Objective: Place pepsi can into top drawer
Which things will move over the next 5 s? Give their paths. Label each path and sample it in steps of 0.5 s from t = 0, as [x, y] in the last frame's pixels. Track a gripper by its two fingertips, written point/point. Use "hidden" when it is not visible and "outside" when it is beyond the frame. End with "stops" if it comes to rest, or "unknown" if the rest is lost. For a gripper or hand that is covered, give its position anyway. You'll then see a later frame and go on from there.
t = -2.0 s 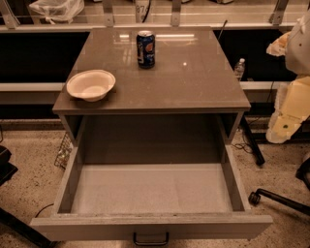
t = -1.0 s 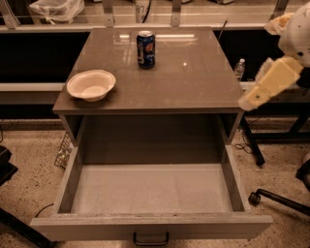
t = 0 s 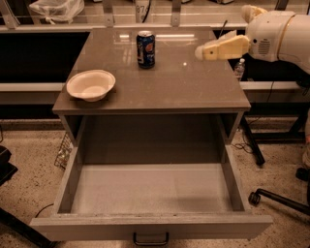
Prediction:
blue Pepsi can: [146, 49] [146, 49] [146, 49] [146, 49] [146, 49] [146, 49] [146, 49] [146, 49] [146, 49] [143, 50] [133, 51]
robot gripper with yellow fingers: [198, 53]/[245, 10] [186, 49]/[232, 8] [179, 45]/[223, 10] [149, 34]/[192, 16] [130, 34]/[172, 19] [125, 38]/[165, 19] [134, 42]/[172, 14] [129, 44]/[168, 19] [121, 46]/[158, 27] [116, 44]/[146, 30] [121, 40]/[136, 31]

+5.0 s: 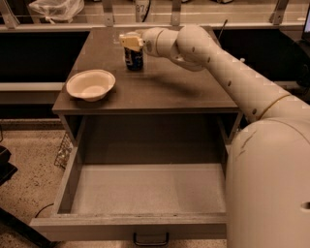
blue Pepsi can: [133, 51] [133, 45] [133, 39] [137, 36] [148, 38] [157, 72] [168, 113] [183, 134] [176, 140] [169, 147] [163, 154]
robot gripper with yellow fingers: [121, 40]/[136, 31] [121, 33]/[136, 25] [121, 27]/[136, 18] [124, 24]/[140, 13] [134, 27]/[151, 12] [142, 63]/[158, 47] [152, 107]/[169, 89] [169, 128]/[184, 110] [163, 136]/[177, 118] [157, 143]/[169, 125] [151, 150]/[162, 133]

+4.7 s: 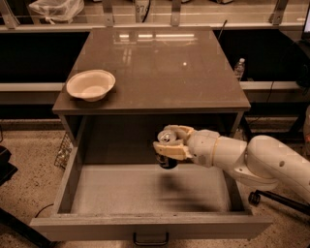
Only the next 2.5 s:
blue Pepsi can: [167, 149] [161, 157] [155, 164] [150, 169] stops
robot gripper with yellow fingers: [155, 145]/[167, 128] [149, 153]/[160, 135] [143, 161]/[152, 142] [139, 167]/[148, 146] [137, 169]/[150, 143] [136, 171]/[152, 141]

